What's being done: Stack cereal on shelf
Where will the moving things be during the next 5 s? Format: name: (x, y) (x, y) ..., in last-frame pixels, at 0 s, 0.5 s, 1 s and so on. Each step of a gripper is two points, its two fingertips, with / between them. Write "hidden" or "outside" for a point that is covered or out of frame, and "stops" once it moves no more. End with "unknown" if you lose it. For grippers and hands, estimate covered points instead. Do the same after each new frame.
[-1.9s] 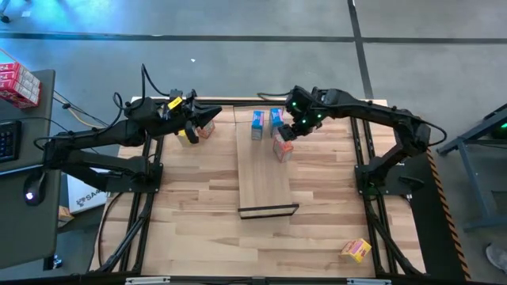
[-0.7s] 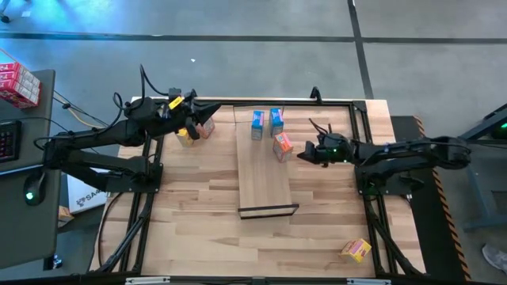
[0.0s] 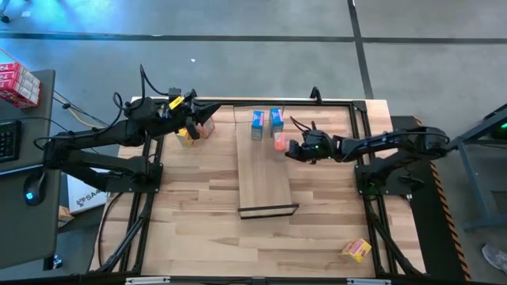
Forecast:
red cereal box: (204, 126) (204, 126) (204, 126) (204, 126) (204, 126) (204, 126) (204, 126) (204, 126) (206, 127) (224, 140) (242, 152)
robot's left gripper: (220, 103)/(220, 103) (221, 104)/(221, 104) (220, 103)/(220, 103) (217, 96)/(217, 96) (198, 98)/(208, 104) (200, 108)/(210, 113) (198, 112)/(209, 117) (198, 118)/(209, 123) (202, 121)/(209, 124) (207, 123)/(212, 125) (234, 147)/(240, 149)
robot's right gripper: (284, 154)/(284, 154) (284, 149)/(284, 149) (284, 145)/(284, 145) (285, 134)/(285, 134) (295, 128)/(295, 128) (296, 130)/(296, 130) stops

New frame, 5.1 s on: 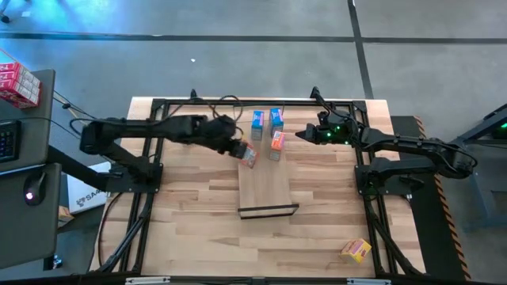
red cereal box: (246, 154) (253, 155) (252, 152) (251, 149) (250, 149) (250, 151) (250, 151) (250, 151) (251, 151) (252, 149) (253, 148)
robot's left gripper: (237, 149)/(242, 150) (244, 149)/(250, 151) (245, 147)/(251, 149) (241, 144)/(247, 146) (240, 142)/(248, 145) (243, 142)/(252, 145) (245, 139)/(254, 142) (223, 119)/(232, 123) (229, 160)/(230, 163) (240, 169)/(240, 169) (249, 162)/(249, 162)

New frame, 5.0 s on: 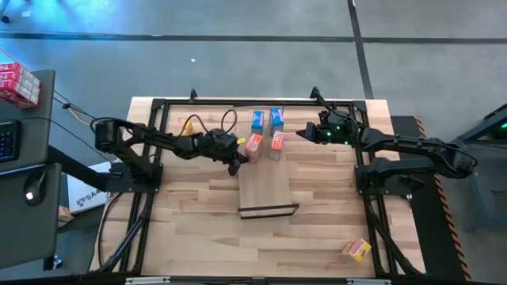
robot's left gripper: (249, 162)/(249, 162) (253, 164)/(253, 164) (240, 142)/(240, 142) (217, 133)/(217, 133) stops
robot's right gripper: (296, 132)/(296, 132) (295, 136)/(295, 136) (294, 137)/(294, 137) (289, 129)/(289, 129) (290, 124)/(288, 124) (323, 165)/(329, 162) (356, 219)/(370, 218) (355, 253)/(370, 251) (352, 257)/(364, 254) (362, 278)/(367, 268) (369, 255)/(367, 241)

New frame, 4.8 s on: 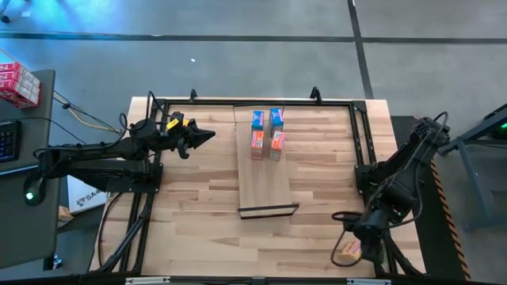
yellow cereal box: (356, 250) (356, 250) (356, 250) (356, 250) (356, 250) (356, 250) (356, 249) (355, 248) (352, 232) (329, 195) (297, 172)
robot's right gripper: (370, 258)/(371, 244) (360, 242)/(356, 227) (367, 252)/(359, 238) (356, 250)/(350, 235) (364, 259)/(354, 245) (366, 261)/(357, 248) (363, 261)/(353, 248) (355, 257)/(348, 247) (359, 233)/(357, 226) (328, 185)/(331, 181) (289, 162)/(294, 161)

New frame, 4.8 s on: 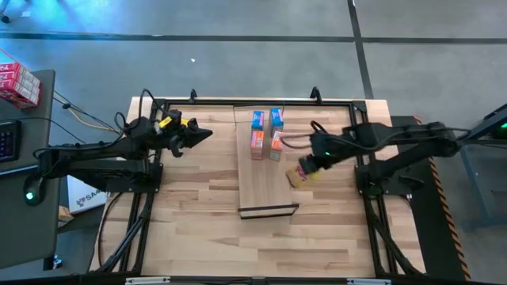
yellow cereal box: (302, 174) (290, 169) (285, 166) (287, 166) (285, 166) (281, 165) stops
robot's left gripper: (213, 133)/(213, 133) (211, 133)/(211, 133) (211, 133)/(211, 133) (211, 130)/(211, 130) (211, 131)/(211, 131) (211, 131)/(211, 131) (211, 133)/(211, 133) (211, 133)/(211, 133) (212, 129)/(212, 129) (215, 131)/(215, 131) (206, 122)/(211, 128)
robot's right gripper: (305, 168)/(309, 166) (282, 164)/(286, 162) (288, 162)/(293, 162) (288, 160)/(293, 160) (286, 160)/(292, 160) (277, 162)/(288, 161) (279, 169)/(292, 165) (314, 150)/(327, 146) (331, 160)/(344, 153) (309, 157)/(314, 150) (308, 155)/(312, 146)

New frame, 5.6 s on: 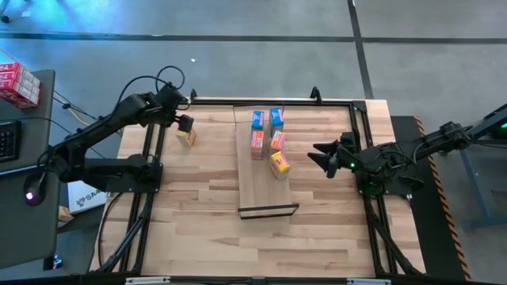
yellow cereal box: (186, 133) (186, 133) (187, 134) (193, 133) (206, 142) (224, 173) (246, 176) (252, 173) (255, 168) (258, 165) (258, 165)
robot's left gripper: (171, 119)/(186, 123) (177, 127)/(192, 131) (177, 131)/(189, 134) (184, 128)/(189, 129) (200, 128)/(204, 131) (225, 167)/(225, 173) (247, 168)/(244, 174) (255, 170)/(252, 176) (259, 162)/(253, 172) (259, 157)/(252, 170) (243, 131)/(245, 146)

